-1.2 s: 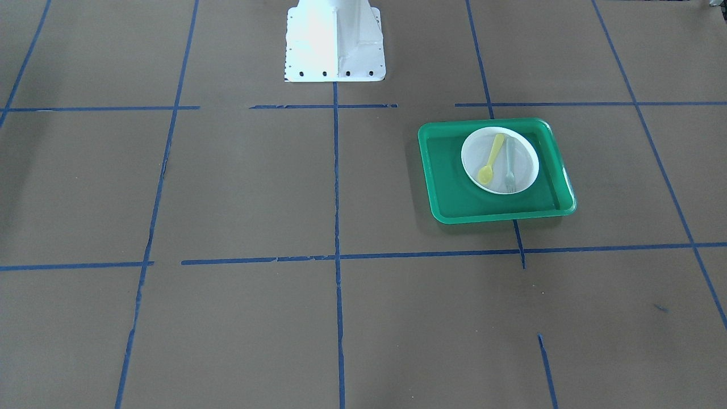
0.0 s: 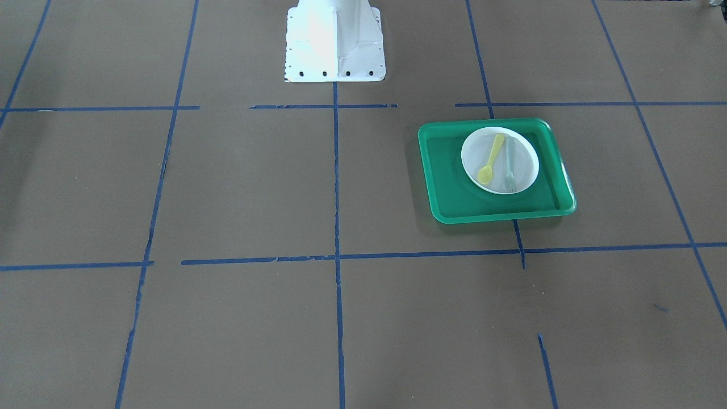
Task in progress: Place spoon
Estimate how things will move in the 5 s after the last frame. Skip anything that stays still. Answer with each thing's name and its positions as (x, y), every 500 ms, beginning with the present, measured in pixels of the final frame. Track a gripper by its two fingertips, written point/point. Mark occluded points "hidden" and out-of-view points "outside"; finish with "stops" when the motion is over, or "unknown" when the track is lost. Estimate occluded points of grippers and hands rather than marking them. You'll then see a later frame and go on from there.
robot's left gripper: outside (703, 192)/(659, 185) (579, 180)/(538, 174) (521, 168)/(487, 163) (509, 166)/(478, 163) (510, 171)/(482, 168) (504, 168)/(477, 166) (499, 166)/(473, 164) (494, 166)/(475, 165) (488, 165)/(482, 166) (486, 162)/(480, 163)

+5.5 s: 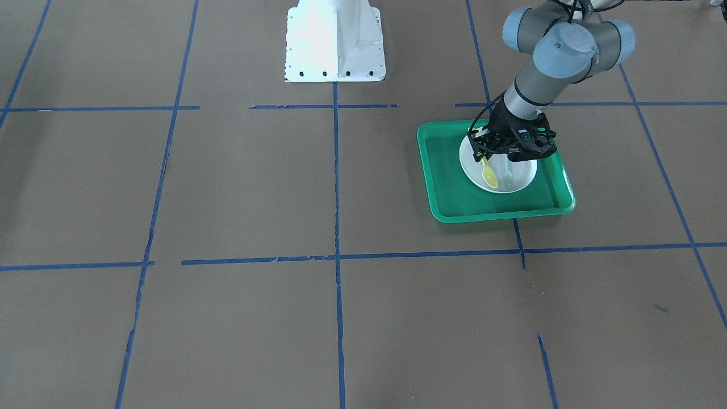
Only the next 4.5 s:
yellow plastic spoon: (485, 162) (467, 172) (453, 180) stops
robot's left gripper: (480, 164)/(473, 165) (460, 183)/(453, 184) (451, 182)/(445, 183) (463, 179)/(438, 181) (557, 190)/(522, 190) outside/(690, 174) outside outside outside outside

